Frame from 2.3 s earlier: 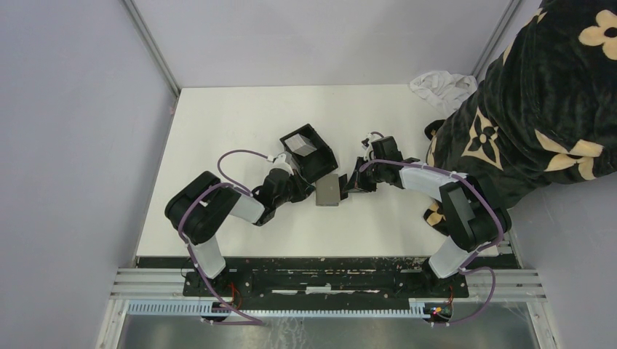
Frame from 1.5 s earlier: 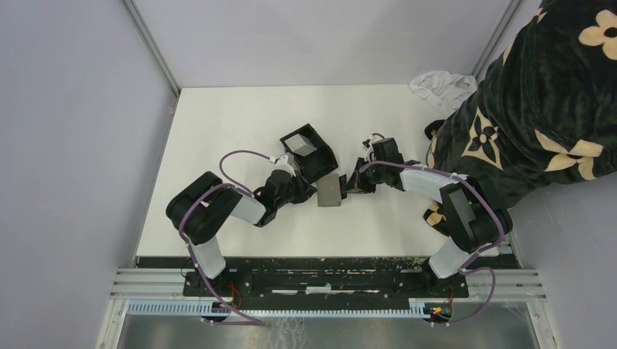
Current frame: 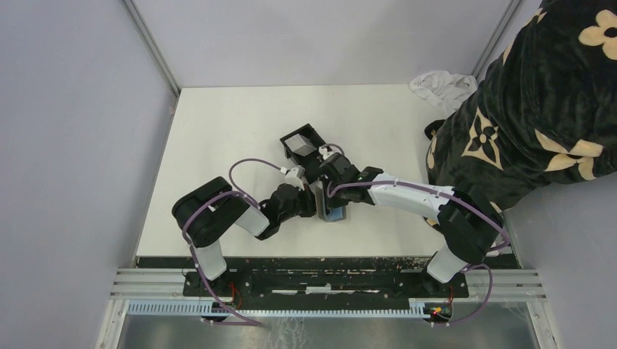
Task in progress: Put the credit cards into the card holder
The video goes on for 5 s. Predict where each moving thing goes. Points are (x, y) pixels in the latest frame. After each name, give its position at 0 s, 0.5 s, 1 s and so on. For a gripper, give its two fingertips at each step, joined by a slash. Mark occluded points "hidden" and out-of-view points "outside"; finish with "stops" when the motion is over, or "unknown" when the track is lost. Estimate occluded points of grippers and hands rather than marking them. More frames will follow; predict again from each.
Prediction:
grey card holder with blue lining: (331, 202) (323, 208) (320, 210) stops
robot's left gripper: (327, 204)/(327, 204) (321, 207)/(322, 207) (296, 208)/(297, 208) (297, 210)/(298, 210) (308, 208)/(308, 208) (310, 210)/(311, 209) (311, 210)/(311, 210) (307, 214)/(308, 214) stops

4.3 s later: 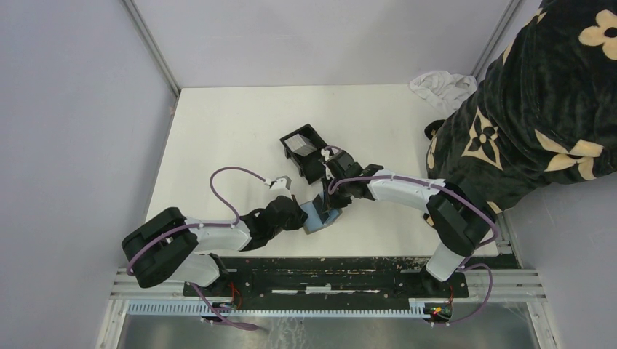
black credit card: (321, 207) (322, 208) (321, 209) (319, 209) (317, 209) (316, 210) (313, 211) (312, 213) (307, 216) (311, 218) (314, 218)
robot's left gripper: (306, 215)/(306, 215) (306, 215)/(306, 215) (303, 214)/(303, 214) (300, 214)/(300, 214) (299, 213)/(299, 213) (300, 212)/(300, 212) (290, 218)/(293, 218) (292, 219)/(292, 219) stops
robot's right gripper: (323, 211)/(323, 211) (326, 211)/(326, 211) (326, 211)/(326, 211) (323, 212)/(323, 212) (322, 212)/(322, 212) (319, 213)/(319, 213) (318, 214)/(318, 214) (316, 215)/(316, 215) (309, 218)/(312, 217) (314, 217)/(321, 216) (321, 216)/(327, 215)

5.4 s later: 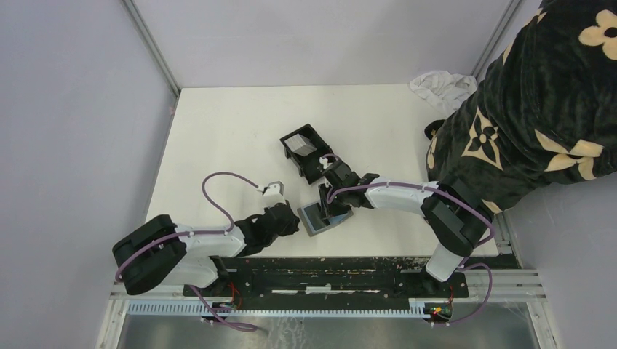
robot's left gripper: (298, 219)/(298, 219) (300, 218)/(300, 218) (299, 217)/(299, 217) (294, 219)/(294, 219) (289, 216)/(289, 216) (293, 203)/(295, 203) (308, 202)/(310, 202) (321, 204)/(323, 204) (328, 203)/(330, 203) (330, 204)/(332, 204) (332, 206)/(335, 206)
robot's right gripper: (322, 217)/(326, 216) (322, 216)/(322, 216) (318, 216)/(323, 215) (319, 209)/(325, 207) (322, 205)/(328, 203) (316, 190)/(322, 188) (312, 167)/(319, 165) (306, 146)/(315, 143) (298, 140)/(308, 138) stops

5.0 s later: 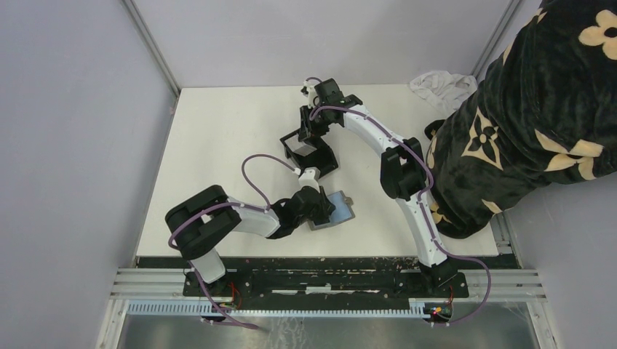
silver card with black stripe: (301, 146) (300, 146) (300, 146) (300, 146) (300, 146) (300, 145) (303, 144) (307, 144) (311, 144) (316, 150) (329, 171)
robot's left gripper: (332, 206)/(334, 206) (328, 209)/(330, 209) (325, 210)/(327, 210) (325, 210)/(327, 210) (325, 210)/(327, 210) (324, 210)/(326, 210) (324, 210)/(326, 210) (324, 210)/(326, 210) (321, 208)/(325, 208) (318, 203)/(324, 203) (310, 199)/(319, 199)
robot's right gripper: (300, 140)/(304, 139) (300, 139)/(302, 139) (302, 139)/(303, 139) (302, 140)/(305, 140) (302, 140)/(304, 140) (301, 142)/(303, 141) (302, 139)/(302, 139) (311, 138)/(311, 138) (314, 136)/(314, 136) (318, 141)/(318, 141) (336, 167)/(336, 167)

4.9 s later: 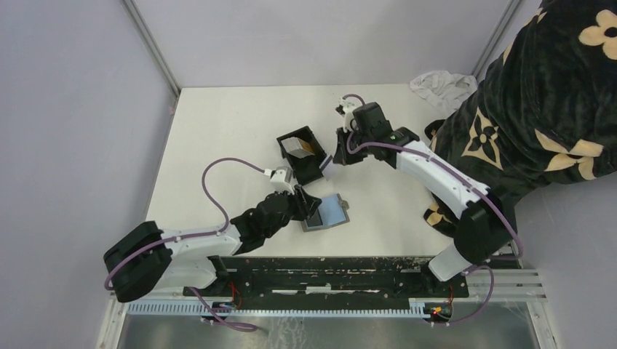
silver card with black stripe: (329, 166) (334, 212) (335, 230) (330, 240) (329, 240) (328, 239) (328, 239) (322, 224) (316, 207) (313, 211) (313, 214)
robot's left gripper: (311, 199)/(320, 199) (312, 208)/(322, 216) (316, 220)/(324, 232) (322, 226)/(328, 237) (326, 231)/(328, 237) (326, 233)/(327, 238) (326, 236)/(326, 236) (317, 215)/(317, 215) (314, 203)/(314, 203) (311, 207)/(311, 207) (313, 211)/(313, 211)
robot's right gripper: (333, 161)/(333, 161) (344, 206)/(344, 206) (344, 223)/(344, 223) (337, 232)/(337, 232) (335, 232)/(335, 232) (333, 228)/(333, 228) (333, 227)/(333, 227) (335, 207)/(339, 205) (340, 202)/(344, 201) (344, 199)/(351, 196) (346, 196)/(354, 194)

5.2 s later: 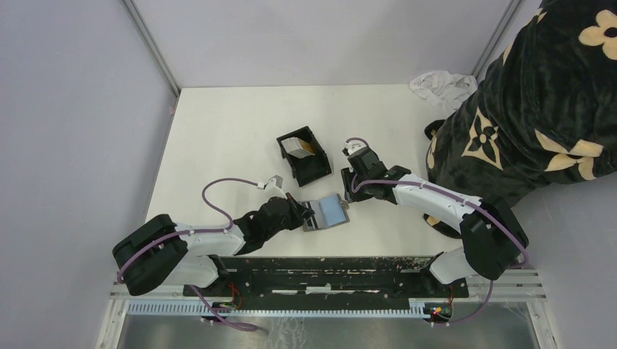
silver card with black stripe: (313, 214) (314, 214) (315, 215) (315, 215) (318, 216) (318, 217) (320, 219) (320, 219) (321, 218) (326, 217) (331, 217)
robot's left gripper: (313, 211)/(313, 211) (314, 210)/(314, 210) (314, 211)/(314, 211) (314, 212)/(314, 212) (314, 212)/(314, 212) (314, 213)/(314, 213) (316, 214)/(316, 214) (316, 214)/(316, 214) (317, 212)/(317, 212) (322, 211)/(322, 211) (328, 215)/(332, 212)

